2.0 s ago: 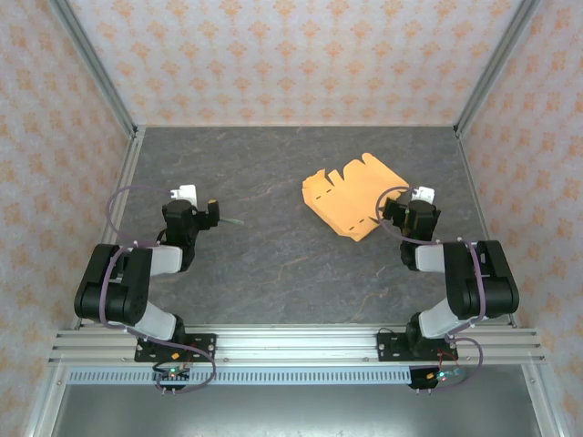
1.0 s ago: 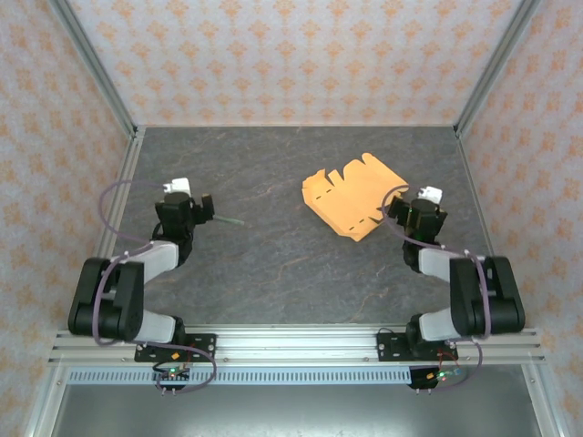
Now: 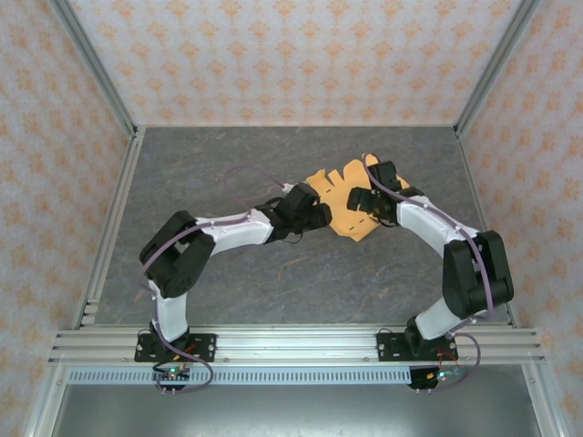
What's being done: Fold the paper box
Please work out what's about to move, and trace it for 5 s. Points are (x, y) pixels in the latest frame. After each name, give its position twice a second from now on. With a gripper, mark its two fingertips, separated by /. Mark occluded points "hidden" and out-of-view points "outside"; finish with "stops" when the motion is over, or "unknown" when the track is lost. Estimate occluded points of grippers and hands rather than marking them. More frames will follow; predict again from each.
orange paper box: (353, 196) (353, 196) (357, 206) (310, 185) (305, 189) (302, 199) (303, 202) (303, 215) (315, 182) (308, 169) (305, 168)
robot's left gripper: (308, 219)/(326, 214) (320, 219)/(329, 216) (315, 207)/(316, 207) (274, 176)/(275, 176) (273, 170)/(274, 170) (275, 172)/(275, 173) (278, 172)/(278, 172) (277, 177)/(277, 177) (248, 148)/(263, 155) (245, 169)/(263, 166) (259, 144)/(275, 143)
robot's right gripper: (356, 201)/(384, 208) (358, 205)/(386, 210) (359, 202)/(386, 206) (339, 177)/(363, 178) (322, 153)/(346, 143) (325, 175)/(342, 158) (318, 177)/(325, 168) (320, 184)/(321, 183) (332, 175)/(332, 175) (333, 159)/(333, 159) (330, 161)/(330, 161)

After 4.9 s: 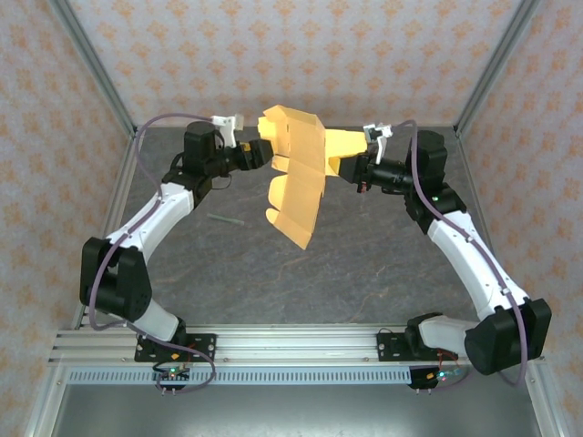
orange paper box: (304, 168) (306, 170) (308, 179) (300, 200) (298, 211) (298, 214) (298, 214) (298, 215) (297, 215) (297, 215) (298, 220)
robot's left gripper: (256, 147)/(273, 146) (270, 137)/(272, 137) (267, 144)/(267, 144) (260, 168)/(260, 168) (266, 173)/(266, 173) stops
robot's right gripper: (331, 161)/(331, 160) (331, 164)/(332, 164) (333, 169)/(343, 165) (347, 173)/(374, 163) (326, 188)/(341, 168) (322, 190)/(327, 174) (327, 190)/(330, 182) (326, 186)/(328, 182) (326, 185)/(327, 181) (326, 182)/(327, 180) (324, 185)/(324, 185)

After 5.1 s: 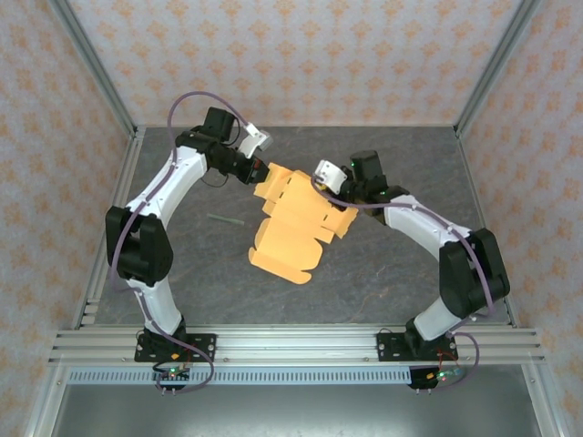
robot's left gripper: (270, 175)/(270, 175) (271, 172)/(271, 172) (271, 172)/(271, 172) (252, 180)/(262, 182) (275, 207)/(281, 207) (300, 212)/(300, 212) (303, 212)/(303, 212) (304, 221)/(304, 221) (305, 224)/(305, 224) (309, 224)/(309, 224) (312, 224)/(312, 224)
robot's right gripper: (324, 185)/(324, 185) (325, 182)/(325, 182) (325, 185)/(325, 185) (336, 197)/(336, 197) (333, 197)/(333, 197) (335, 208)/(335, 208) (336, 207)/(336, 207) (335, 203)/(335, 203) (334, 204)/(334, 204) (322, 204)/(322, 204) (319, 204)/(319, 204)

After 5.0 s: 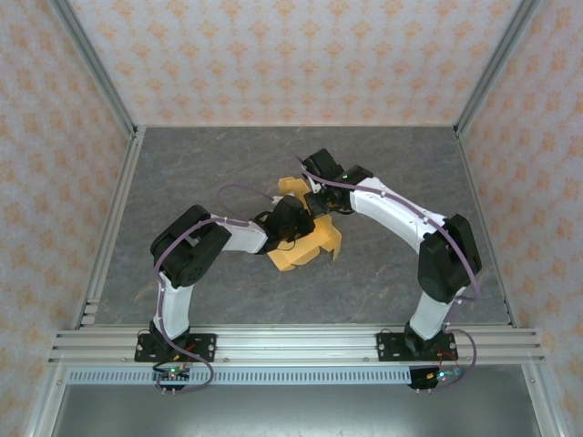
orange paper box: (302, 227) (303, 227) (312, 227) (313, 226) (315, 223) (317, 222) stops
robot's left gripper: (312, 224)/(312, 224) (313, 224)/(313, 224) (323, 224)/(323, 224) (316, 229)/(320, 227) (298, 230)/(304, 227) (279, 231)/(286, 230) (274, 210)/(284, 212) (296, 204)/(304, 209) (290, 205)/(300, 211) (285, 202)/(295, 208) (295, 204)/(297, 206)
robot's right gripper: (319, 204)/(319, 204) (322, 202)/(322, 202) (334, 199)/(334, 199) (336, 198)/(336, 198) (338, 193)/(338, 193) (339, 188)/(339, 188) stops

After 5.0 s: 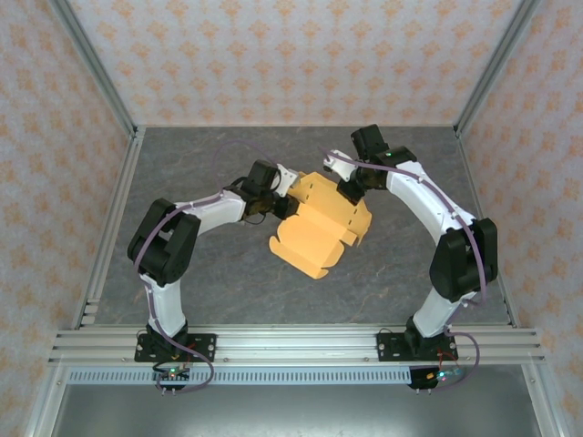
robot's left gripper: (295, 204)/(298, 206) (305, 211)/(305, 211) (304, 214)/(304, 214) (309, 216)/(310, 217) (310, 211)/(316, 215) (293, 193)/(301, 196) (300, 181)/(308, 184) (304, 181)/(310, 183) (315, 183)/(318, 184) (309, 185)/(317, 188) (267, 191)/(278, 193)

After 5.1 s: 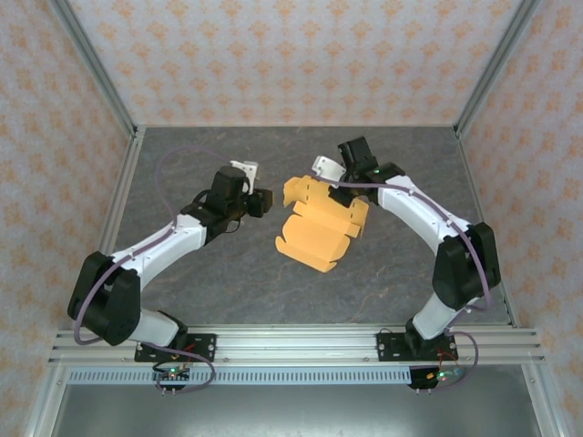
orange paper box: (322, 219) (313, 230) (314, 227) stops
robot's left gripper: (258, 193)/(270, 195) (240, 197)/(253, 197) (243, 197)/(257, 197) (246, 199)/(260, 199) (248, 200)/(262, 201) (256, 197)/(270, 199) (255, 180)/(276, 186) (268, 185)/(285, 194) (280, 188)/(295, 197) (285, 196)/(295, 203) (285, 200)/(295, 206)
robot's right gripper: (334, 186)/(334, 186) (327, 194)/(327, 193) (329, 194)/(329, 194) (326, 188)/(326, 188) (325, 194)/(325, 194) stops

